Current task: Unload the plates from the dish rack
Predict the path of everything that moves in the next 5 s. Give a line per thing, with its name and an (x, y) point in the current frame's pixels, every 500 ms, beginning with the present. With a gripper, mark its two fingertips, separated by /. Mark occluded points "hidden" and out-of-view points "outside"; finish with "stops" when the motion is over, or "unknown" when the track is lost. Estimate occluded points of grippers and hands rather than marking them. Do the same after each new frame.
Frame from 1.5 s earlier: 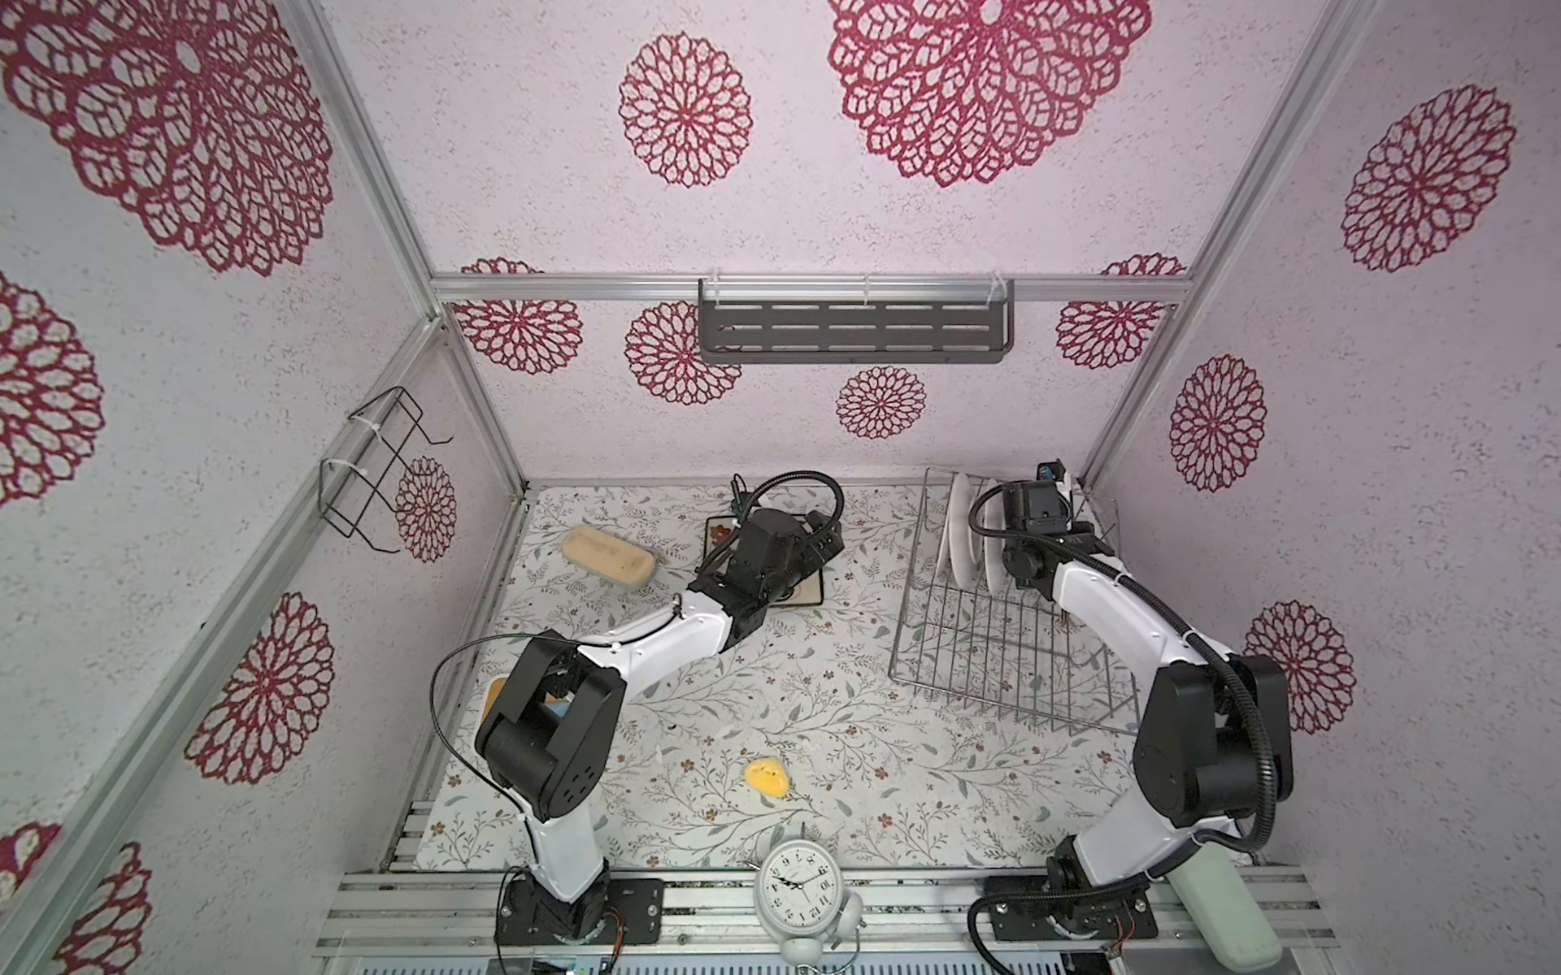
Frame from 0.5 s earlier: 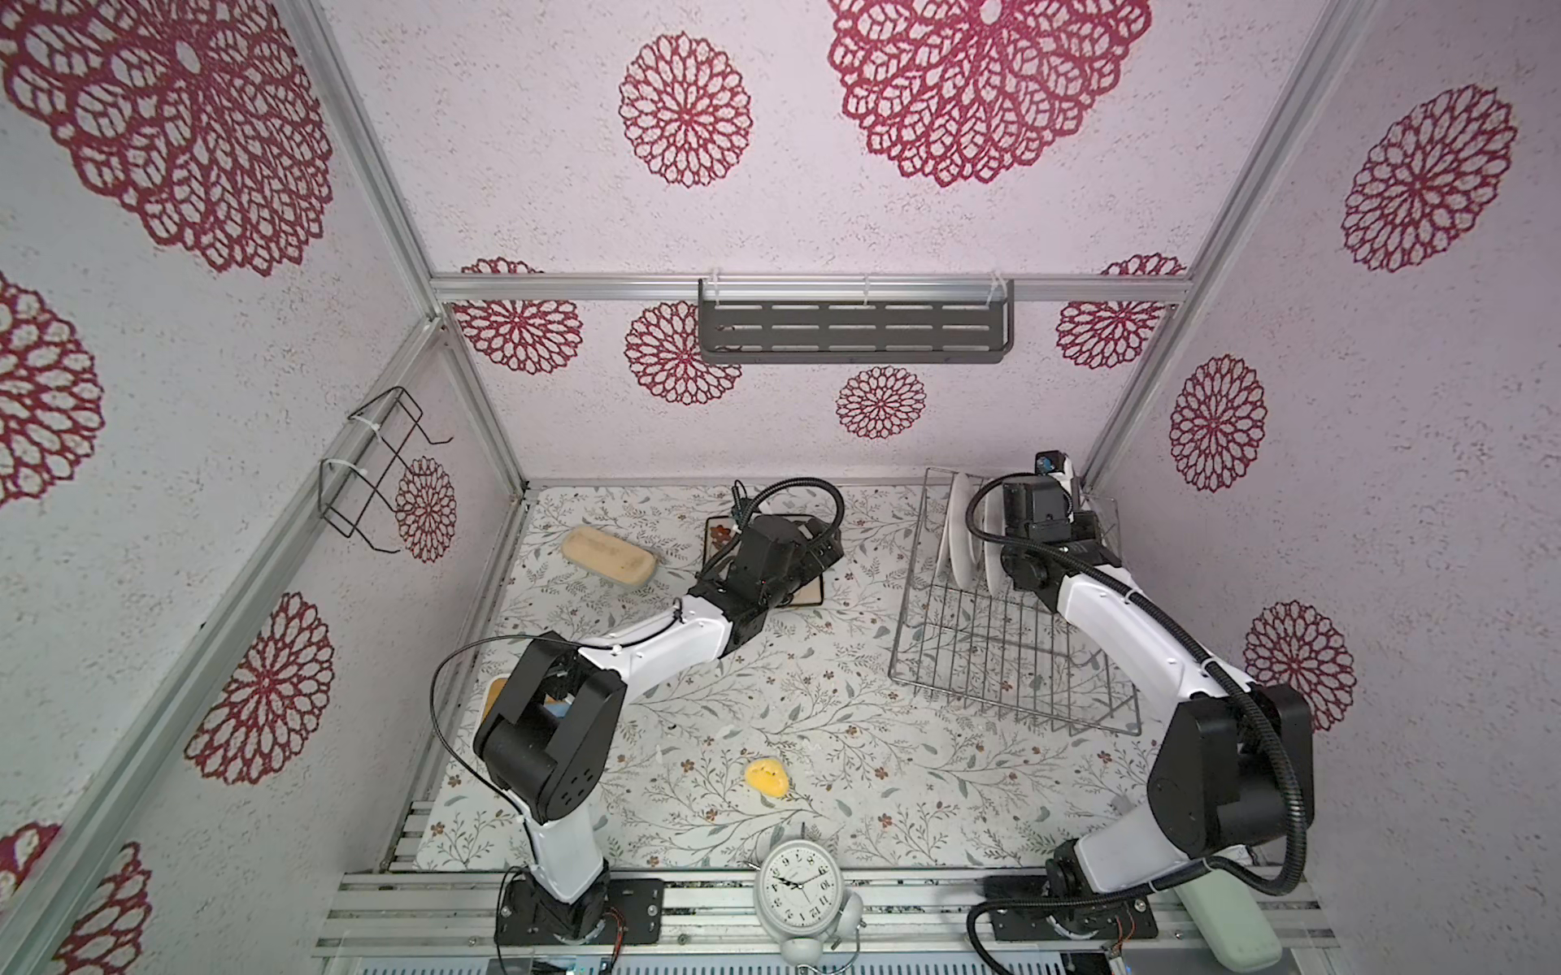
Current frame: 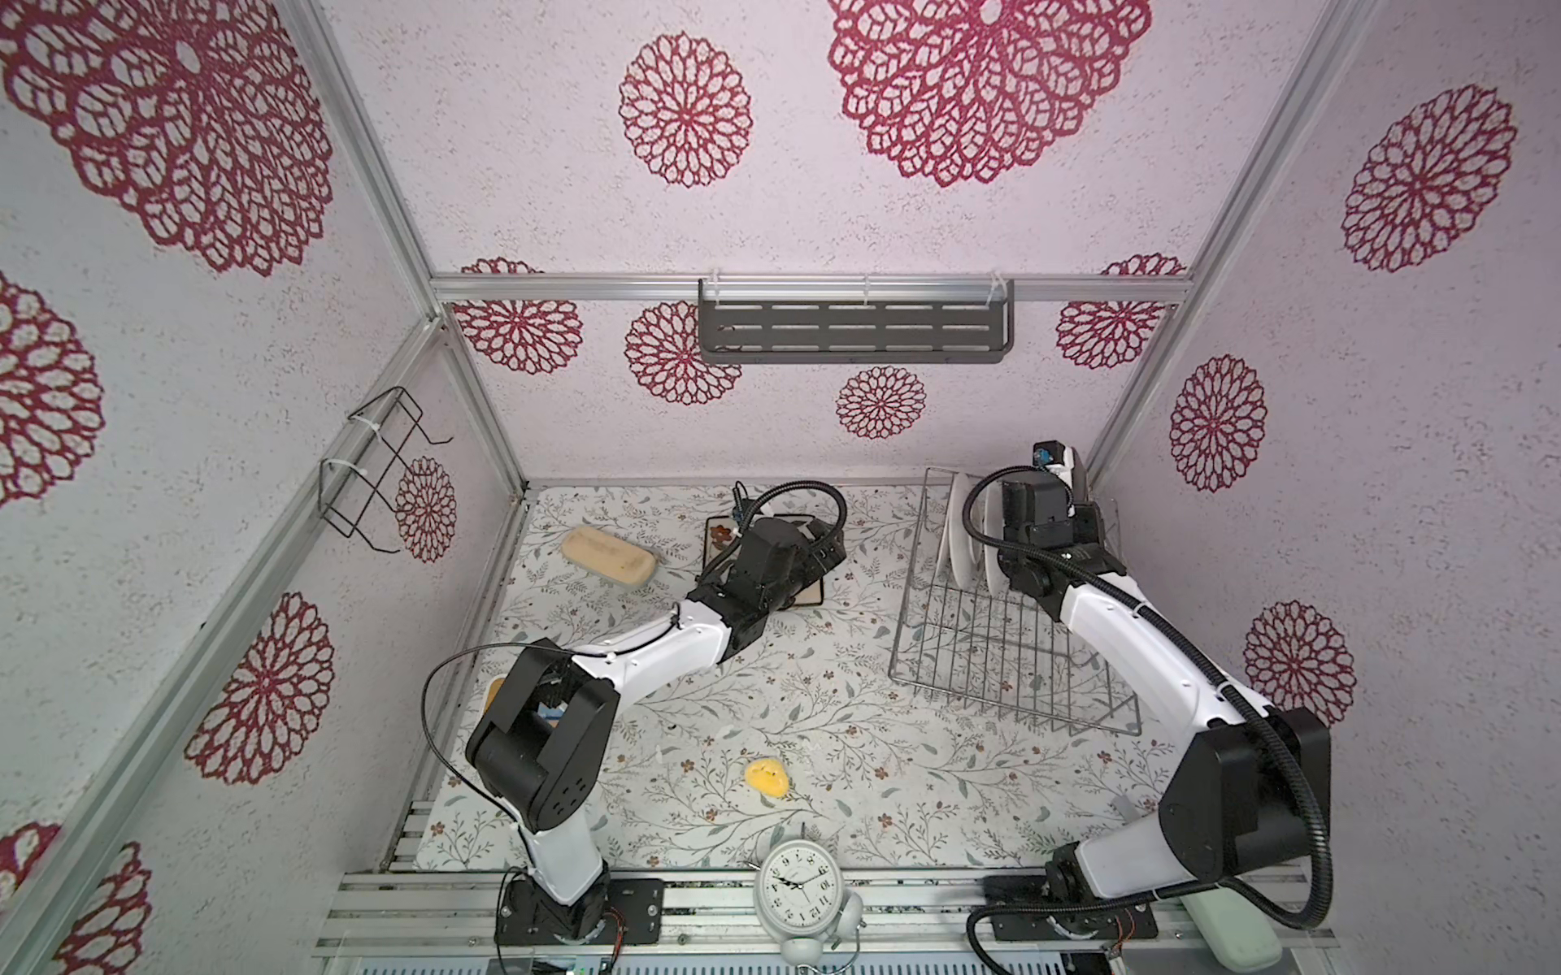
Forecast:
black square plate: (1078, 522) (1076, 525) (1074, 528) (1064, 537) (1018, 539) (955, 539) (915, 535) (907, 528) (904, 520) stops
robot's left gripper: (799, 563)/(840, 530) (795, 565)/(837, 533) (790, 570)/(832, 540) (789, 567)/(830, 537) (773, 566)/(812, 535) (747, 556)/(783, 522) (730, 560)/(760, 523) (787, 551)/(810, 516) (819, 546)/(838, 516) (837, 544)/(846, 527) (848, 536)/(851, 530)
robot's right gripper: (1079, 512)/(1089, 511) (1079, 498)/(1091, 498) (1090, 497)/(1102, 499) (1098, 505)/(1111, 508) (1067, 507)/(1078, 510) (996, 511)/(1004, 515) (971, 526)/(976, 531) (970, 513)/(973, 518) stops

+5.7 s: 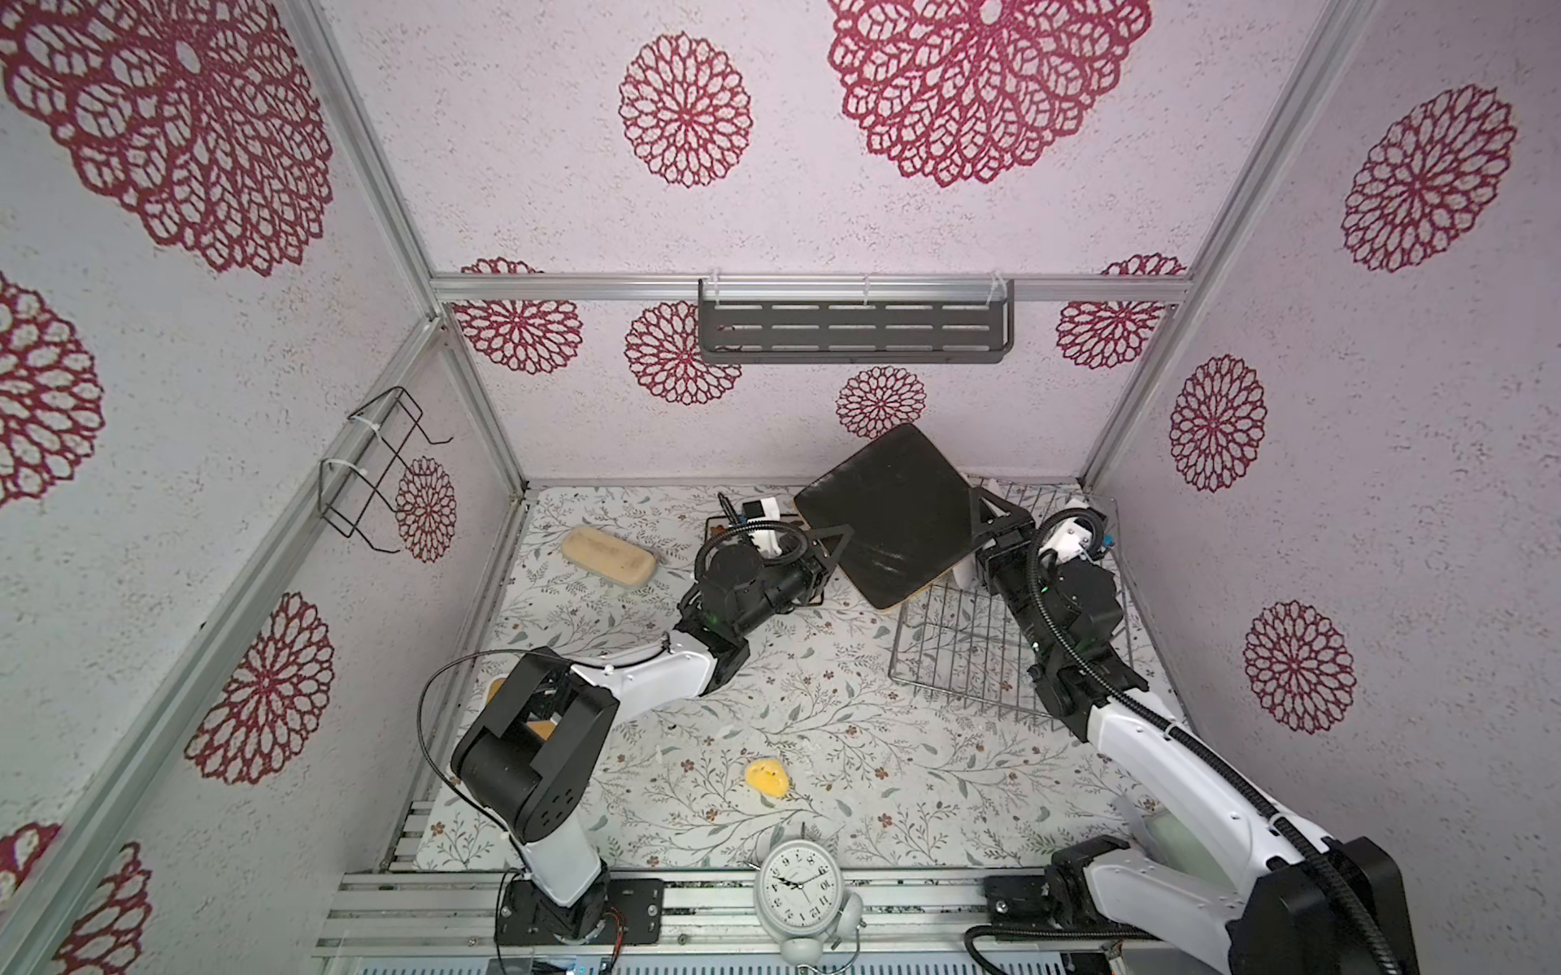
black square plate: (893, 514) (820, 473) (786, 478) (757, 487) (752, 510) (754, 526) (754, 538) (755, 545) stops
robot's left gripper: (846, 532)/(847, 527) (784, 499)/(785, 494) (755, 509)/(756, 503) (742, 522)/(742, 515) (740, 543)/(739, 536) (743, 552)/(742, 545) (740, 566)/(740, 559) (740, 566)/(740, 559) (743, 574)/(742, 567) (745, 575)/(743, 557) (747, 585)/(743, 551)
robot's right gripper: (975, 489)/(977, 519) (991, 473)/(990, 506) (961, 483)/(973, 515) (929, 514)/(952, 540) (884, 538)/(919, 555) (879, 548)/(917, 564) (871, 559)/(910, 575) stops

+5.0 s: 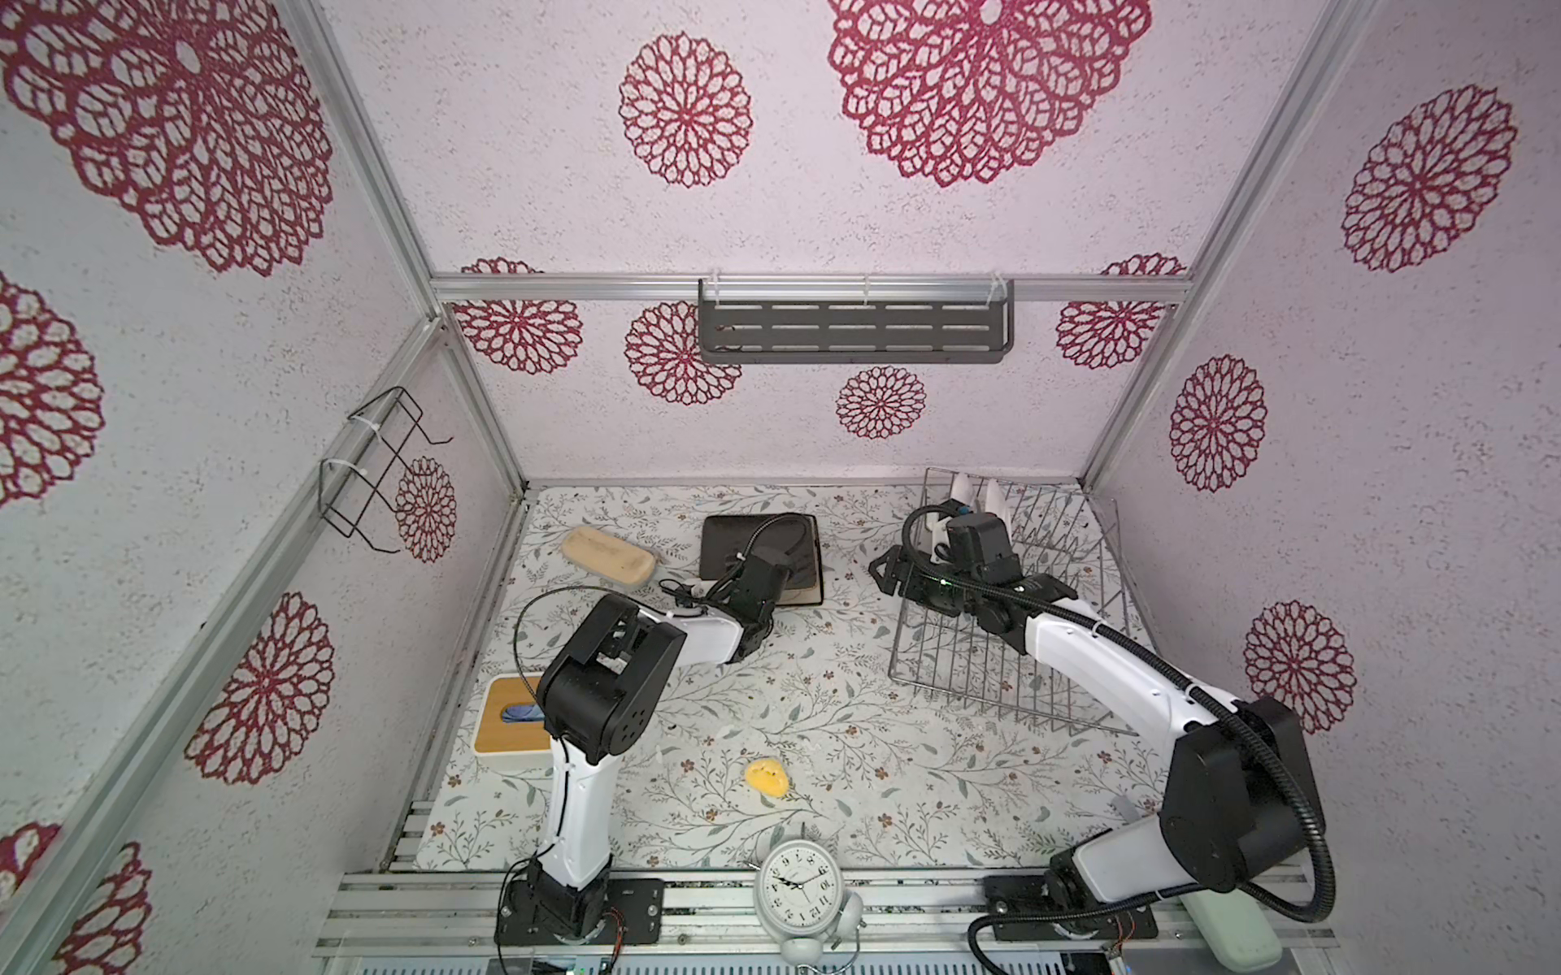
robot's left gripper: (747, 585)/(744, 551) (749, 591)/(746, 547) (748, 600)/(747, 550) (757, 600)/(756, 547) (756, 615)/(755, 560) (742, 621)/(744, 566) (722, 626)/(726, 570) (711, 605)/(717, 550) (724, 610)/(730, 554) stops
robot's right gripper: (870, 568)/(912, 584) (870, 567)/(912, 584) (871, 566)/(913, 582) (882, 572)/(927, 588) (902, 573)/(951, 589) stops

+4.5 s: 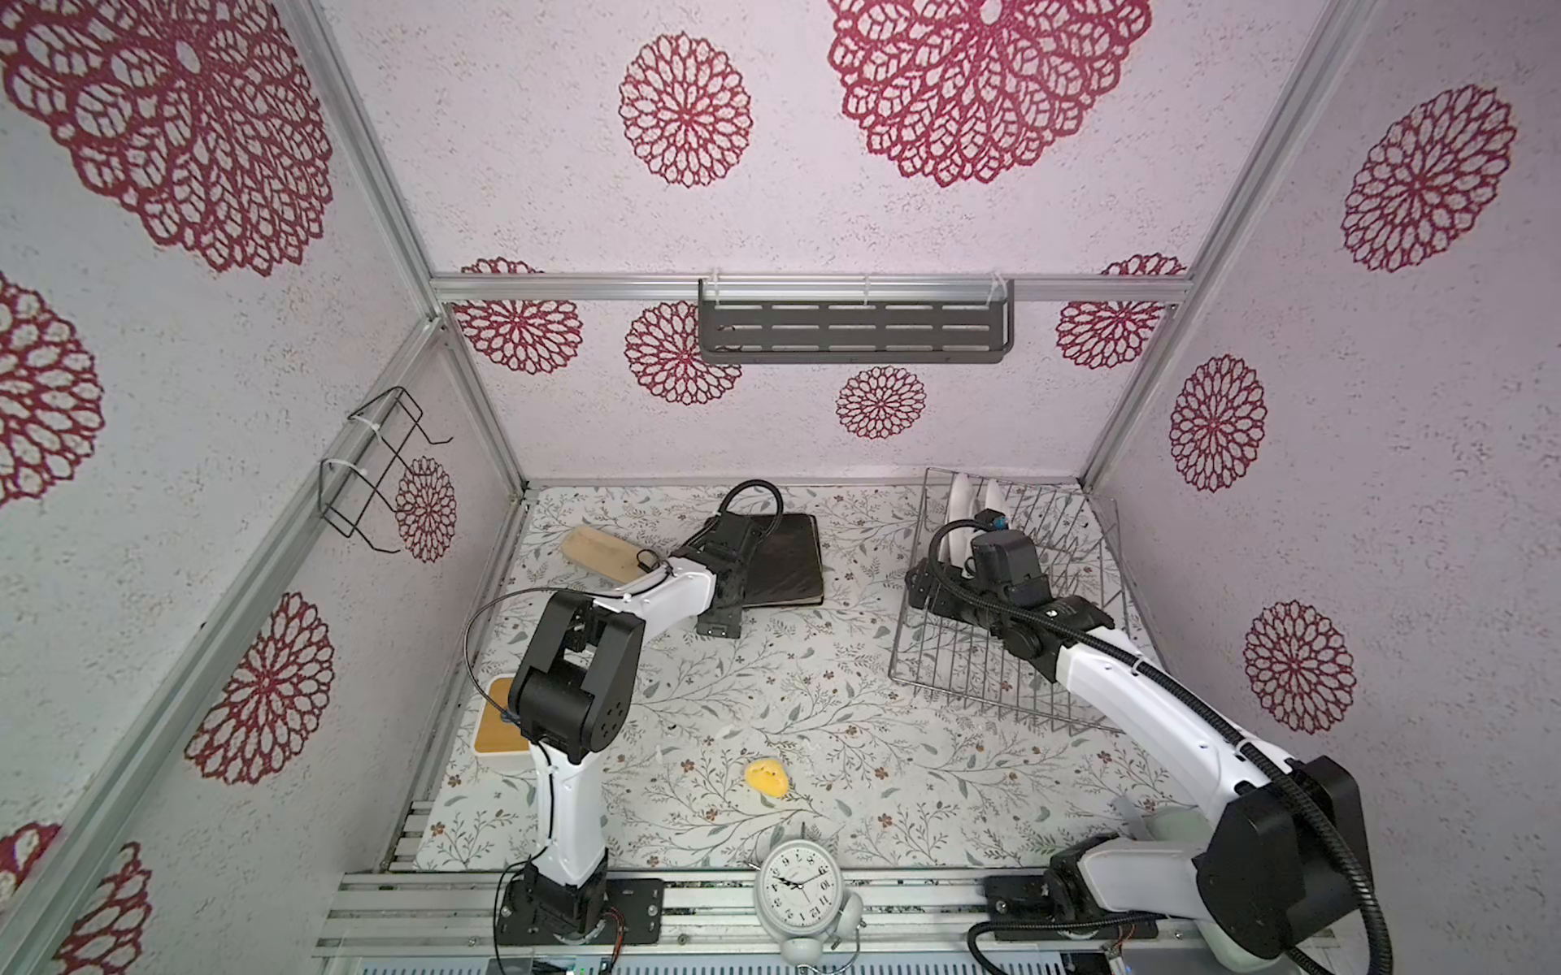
robot's left gripper: (724, 625)/(730, 570) (721, 614)/(726, 560) (714, 613)/(721, 559) (712, 608)/(720, 554) (715, 608)/(722, 553) (714, 609)/(721, 555) (711, 607)/(720, 554) (704, 610)/(718, 555) (710, 603)/(750, 560) (718, 590)/(763, 557) (716, 587)/(760, 554)
robot's right gripper: (908, 576)/(960, 591) (908, 570)/(960, 585) (908, 565)/(960, 580) (908, 565)/(960, 580) (908, 565)/(959, 581) (909, 565)/(960, 581) (909, 566)/(960, 582) (918, 565)/(972, 579) (948, 542)/(1002, 546) (946, 547)/(982, 544) (946, 551)/(978, 548)

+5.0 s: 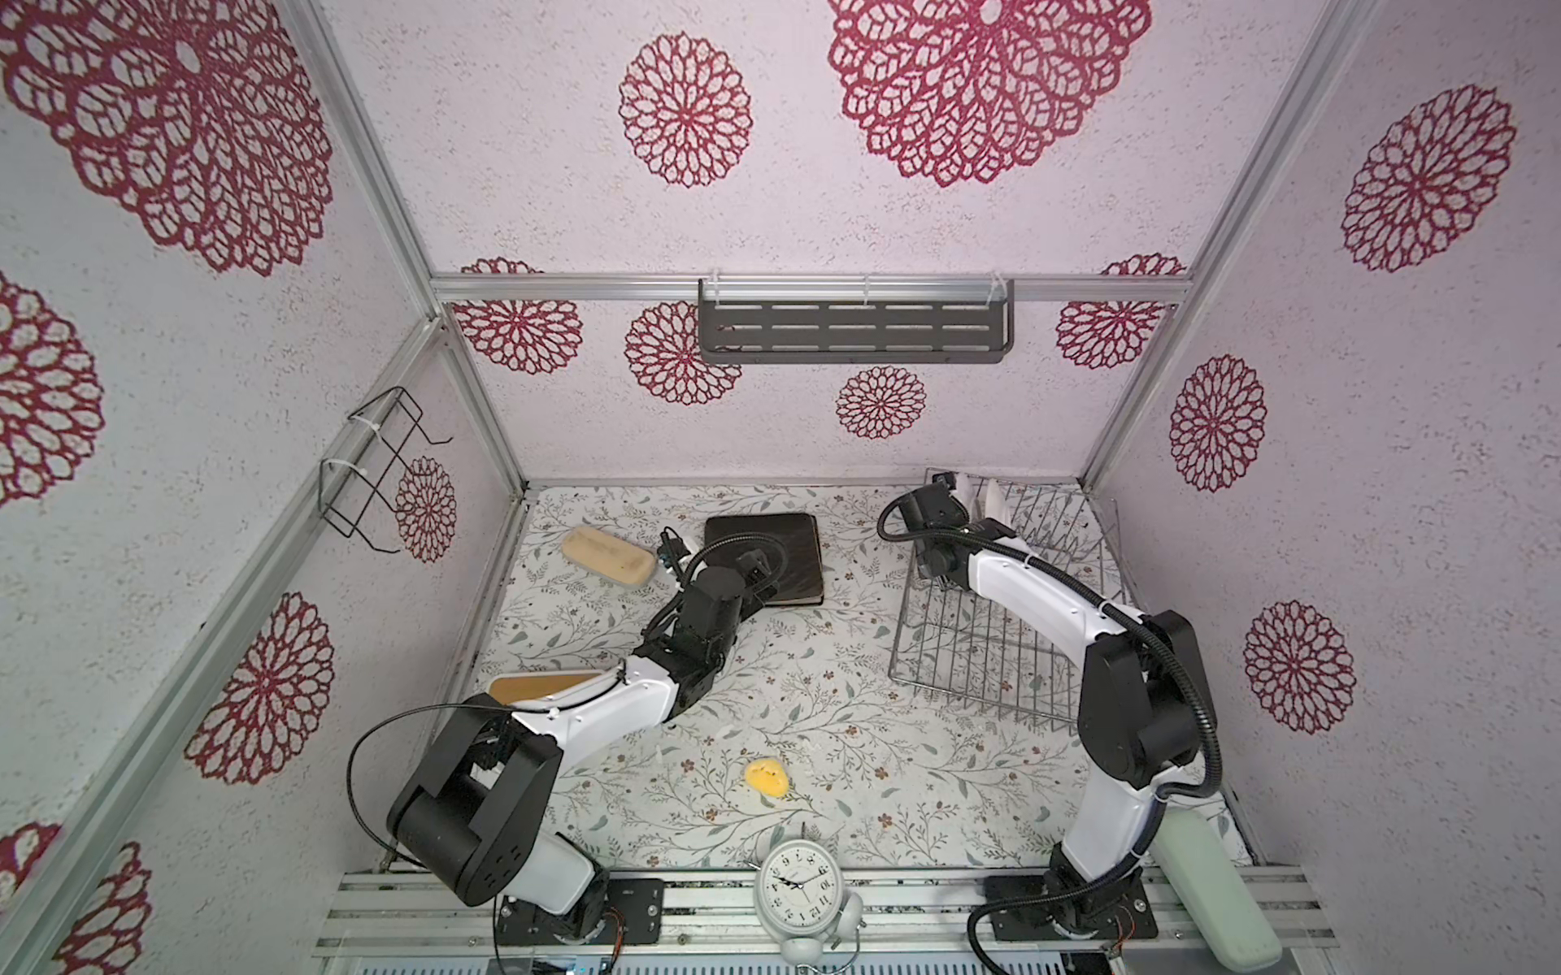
round white plate with green and red rim: (963, 529) (963, 529) (963, 529) (963, 529) (963, 529) (970, 529) (971, 531) (973, 525) (972, 510) (973, 486) (988, 483)
robot's right gripper: (946, 551)/(978, 548) (951, 541)/(979, 540) (958, 535)/(984, 536) (961, 540)/(981, 540) (969, 541)/(981, 542) (977, 539)/(985, 540) (976, 540)/(983, 541) (980, 529)/(987, 529) (977, 511)/(984, 512) (980, 499)/(987, 500) (1003, 508)/(1012, 510)

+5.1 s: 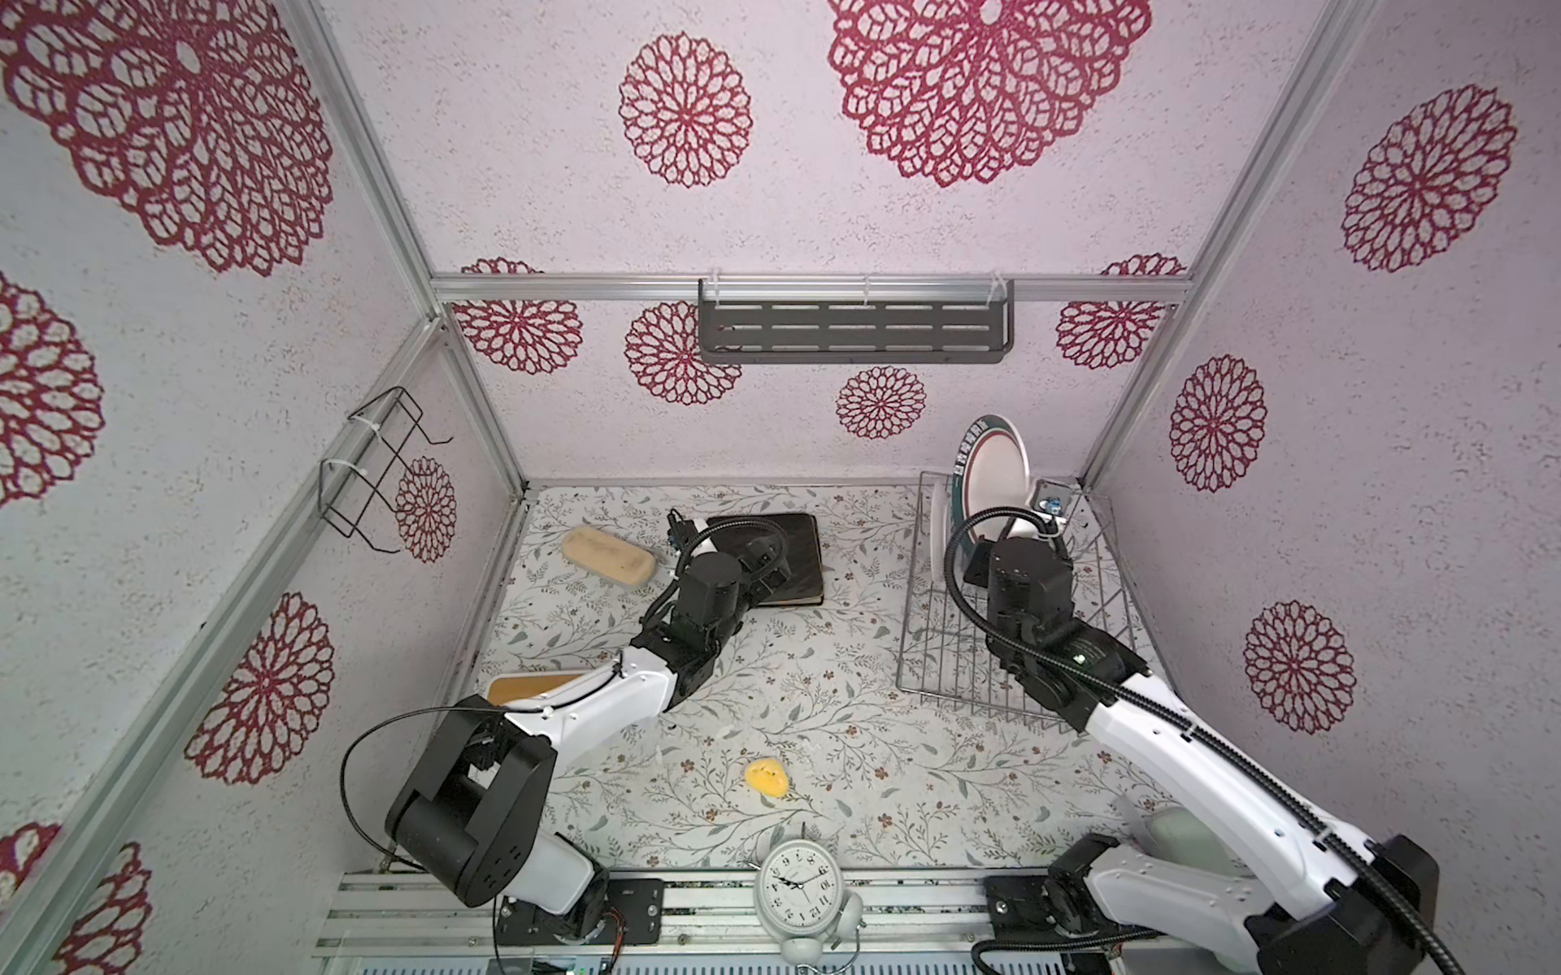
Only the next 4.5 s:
round white plate with green and red rim: (993, 485) (993, 551) (978, 563) (962, 570) (954, 562) (942, 547) (927, 540) (921, 538) (912, 536) (893, 540)
robot's left gripper: (737, 571)/(779, 540) (773, 546)/(816, 521) (787, 551)/(828, 526) (809, 553)/(845, 527) (839, 556)/(868, 536) (844, 568)/(864, 551) (857, 560)/(868, 549) (862, 556)/(869, 549) (865, 551)/(867, 548) (838, 553)/(840, 550)
robot's right gripper: (1011, 521)/(1019, 523) (1012, 585)/(1018, 588) (996, 598)/(1001, 601) (982, 604)/(986, 607) (966, 602)/(970, 605) (957, 579)/(960, 583) (945, 573)/(948, 577) (943, 572)/(945, 576) (941, 562)/(948, 575) (963, 554)/(973, 576)

